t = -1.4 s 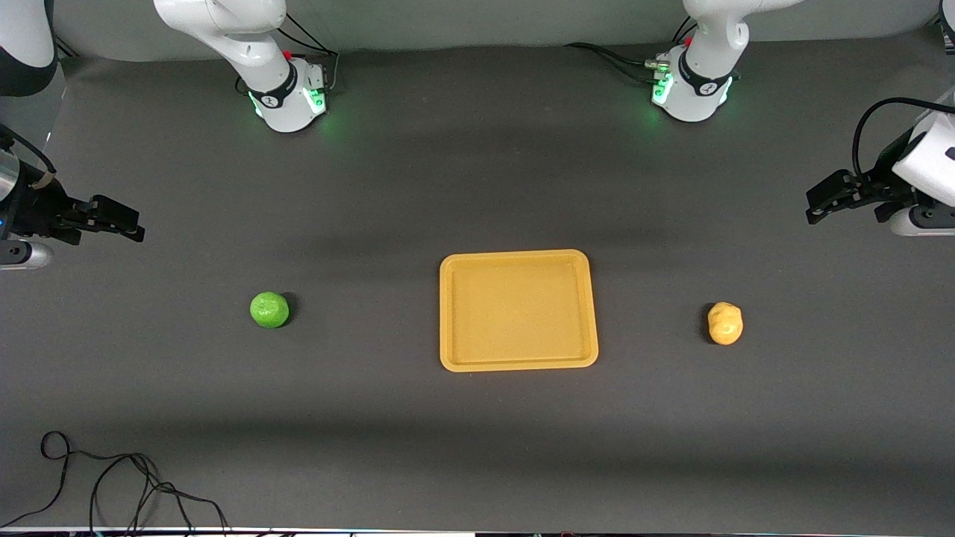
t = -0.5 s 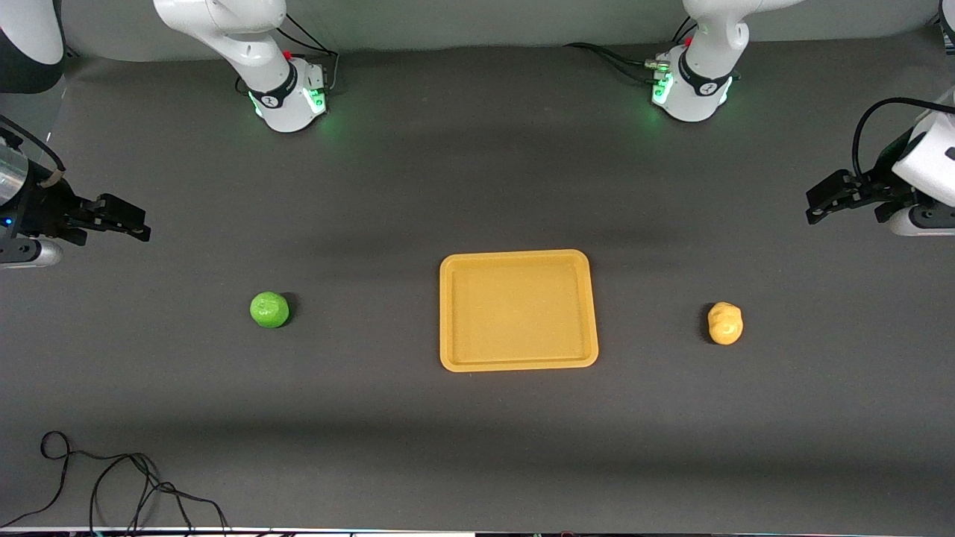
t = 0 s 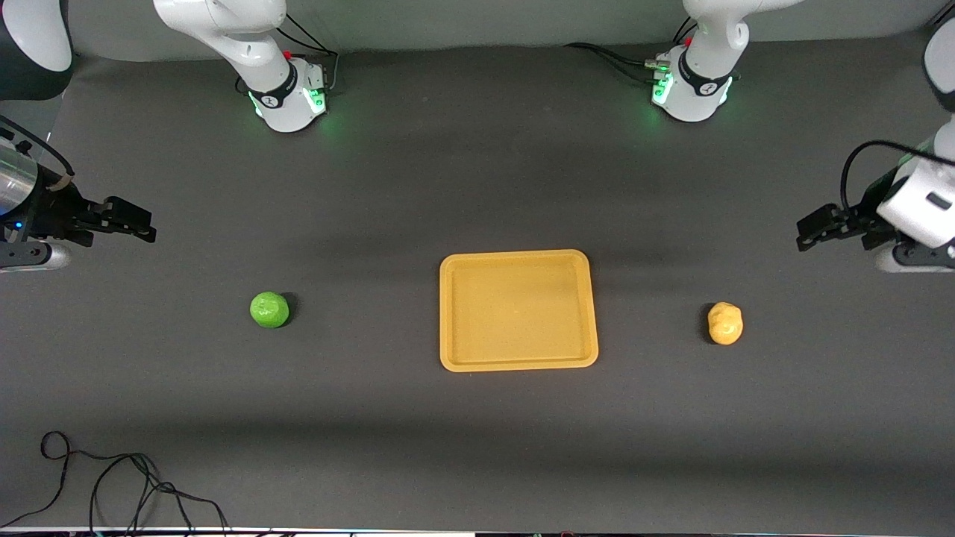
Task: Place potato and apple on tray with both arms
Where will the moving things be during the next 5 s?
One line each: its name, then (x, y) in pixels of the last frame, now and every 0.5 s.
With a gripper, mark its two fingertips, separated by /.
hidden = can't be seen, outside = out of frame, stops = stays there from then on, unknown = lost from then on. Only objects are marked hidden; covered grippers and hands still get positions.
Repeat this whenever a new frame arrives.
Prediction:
green apple: (269, 309) (269, 309) (269, 309) (269, 309) (269, 309) (269, 309) (269, 309) (264, 312) (246, 313) (256, 312) (304, 307)
yellow potato: (725, 322) (725, 322) (725, 322) (725, 322) (725, 322) (727, 324) (734, 317) (685, 303) (613, 302) hidden hidden
robot's left gripper: (801, 248)/(861, 246) (759, 305)/(811, 305) (716, 338)/(760, 341) (704, 331)/(747, 338) (706, 325)/(746, 333) (711, 327)/(739, 333) (722, 324)/(754, 330) (683, 310)/(717, 314) (591, 308)/(623, 310) (559, 313)/(588, 313) (553, 297)/(580, 297)
robot's right gripper: (94, 241)/(152, 237) (94, 242)/(151, 238) (133, 266)/(185, 262) (192, 284)/(238, 279) (235, 295)/(276, 289) (237, 305)/(276, 299) (245, 309)/(283, 303) (248, 311)/(279, 307) (232, 314)/(264, 309) (239, 314)/(274, 307) (288, 306)/(323, 300)

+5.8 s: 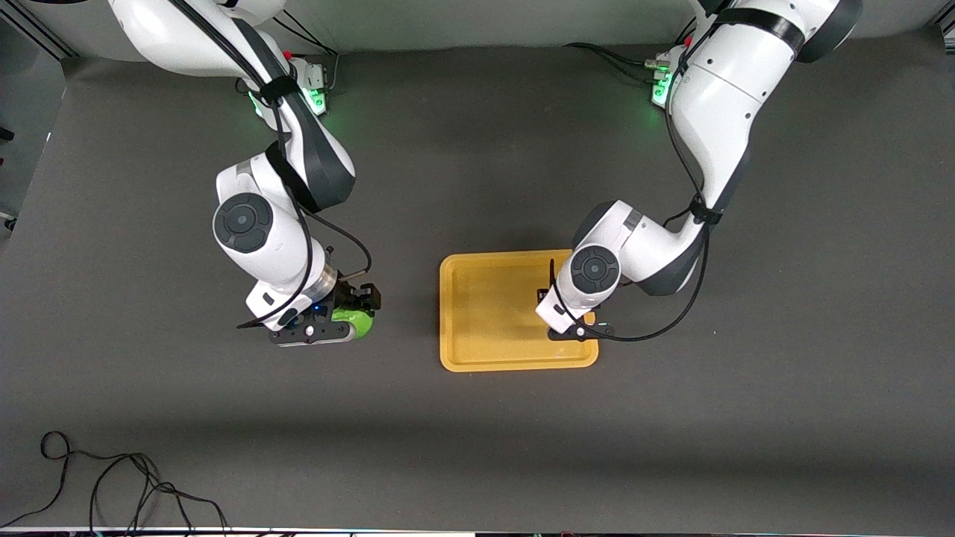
green apple: (351, 318) (390, 310) (463, 304) (496, 303) stops
robot's left gripper: (551, 301)/(584, 299) (555, 312)/(596, 308) (602, 329)/(651, 323) (710, 319)/(765, 319) (792, 278)/(850, 280) (804, 251)/(864, 250) (790, 210)/(852, 210) (811, 209)/(873, 210) (819, 214)/(880, 215) stops
robot's right gripper: (333, 316)/(370, 313) (361, 311)/(397, 310) (465, 290)/(499, 289) (475, 300)/(507, 299) (476, 297)/(507, 297) (486, 296)/(517, 296) (487, 299)/(517, 299) (478, 307)/(517, 307) (455, 320)/(498, 323) (390, 316)/(439, 321) (330, 300)/(381, 308)

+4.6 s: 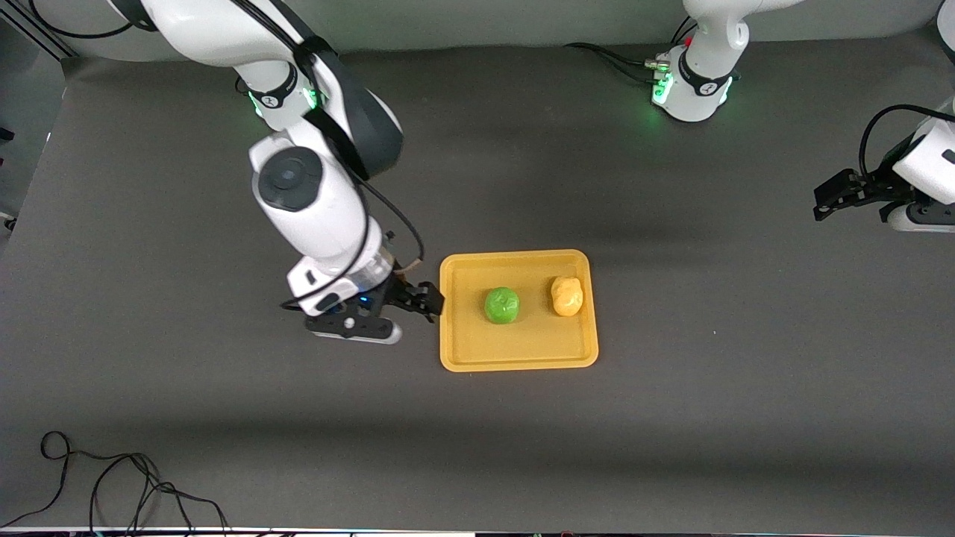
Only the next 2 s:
robot's right gripper: (381, 313)/(431, 318) (324, 299)/(375, 308) (197, 269)/(249, 280) (102, 216)/(158, 223) (48, 213)/(107, 214)

